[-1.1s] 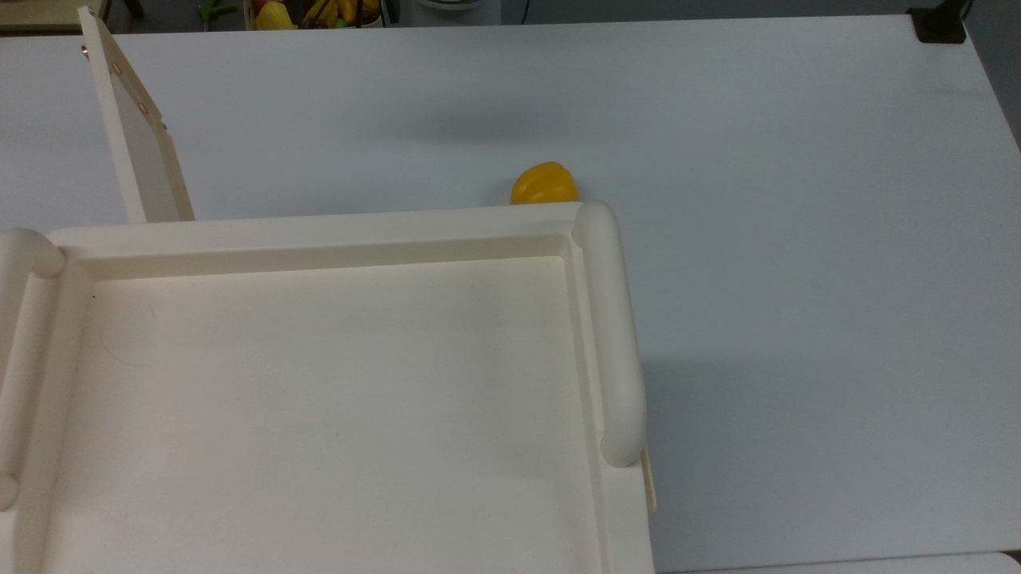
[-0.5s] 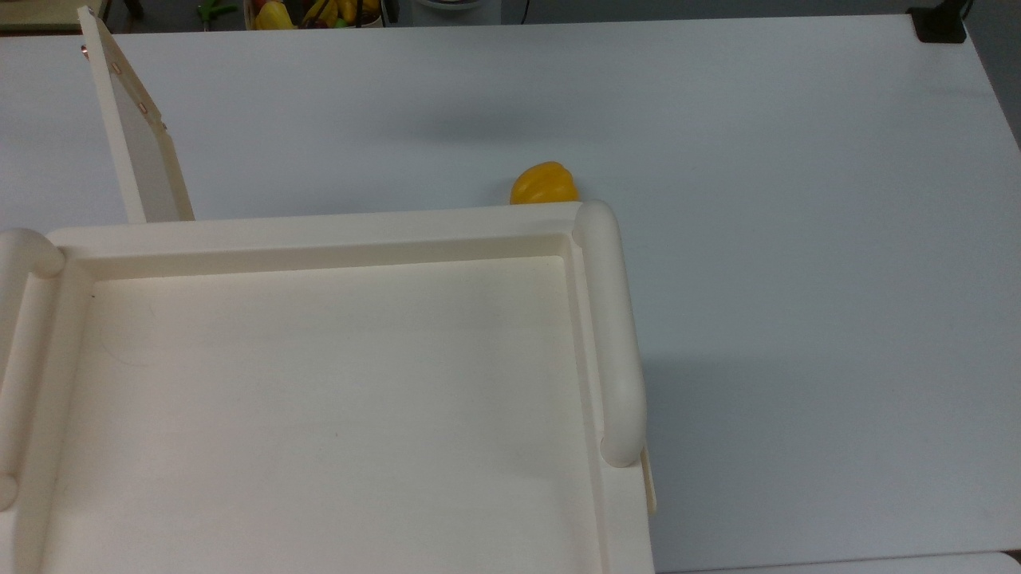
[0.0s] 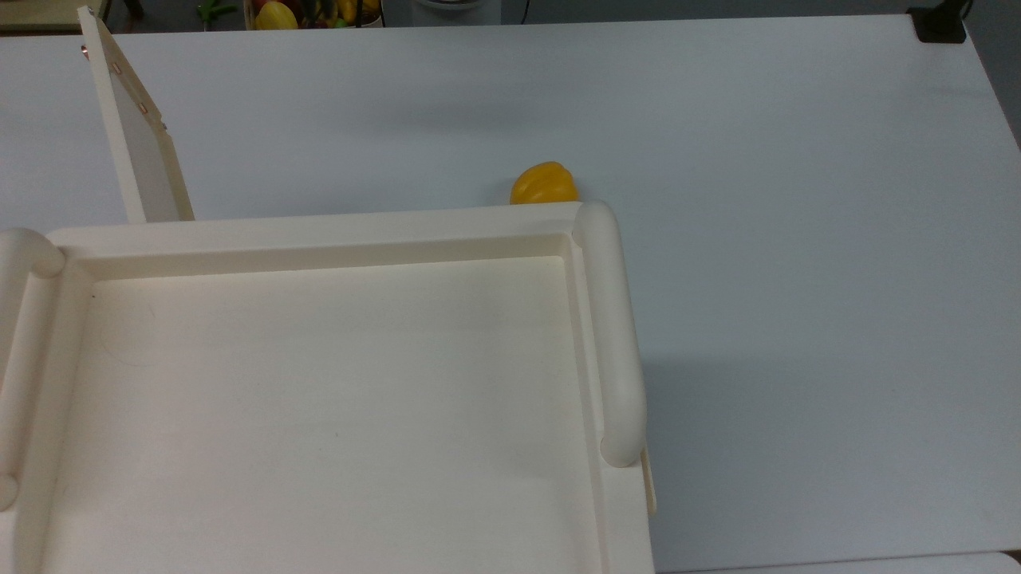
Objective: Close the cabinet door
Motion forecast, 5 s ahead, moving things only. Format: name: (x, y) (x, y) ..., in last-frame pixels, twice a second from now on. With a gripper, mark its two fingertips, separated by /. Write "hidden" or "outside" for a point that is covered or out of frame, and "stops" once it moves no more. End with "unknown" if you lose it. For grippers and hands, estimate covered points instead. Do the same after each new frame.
white cabinet door: (150, 161) (150, 161) (150, 161) (156, 159) (187, 154) (247, 157) (296, 173) (342, 205) (370, 241) hidden hidden
gripper: (315, 16)/(335, 15) outside (54, 60)/(55, 60) (56, 106)/(57, 106) (102, 128)/(102, 128) (201, 154)/(202, 154) (303, 172)/(304, 172) (353, 215)/(353, 214) (374, 254)/(375, 253) (382, 290)/(383, 290) (380, 295)/(381, 295)

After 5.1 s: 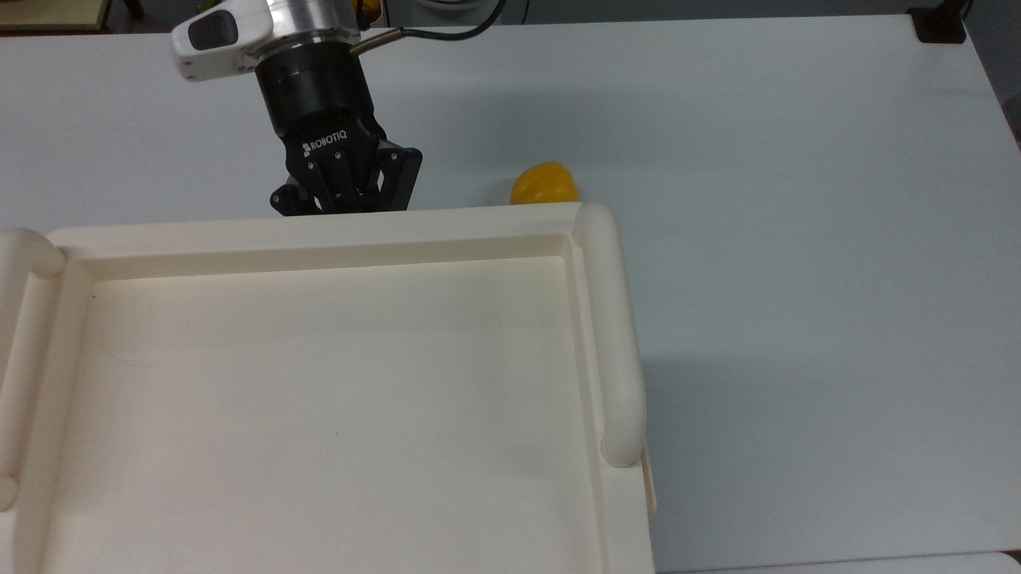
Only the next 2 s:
gripper: (380, 292)/(381, 292) (379, 222)/(392, 219) (274, 90)/(329, 76) outside outside

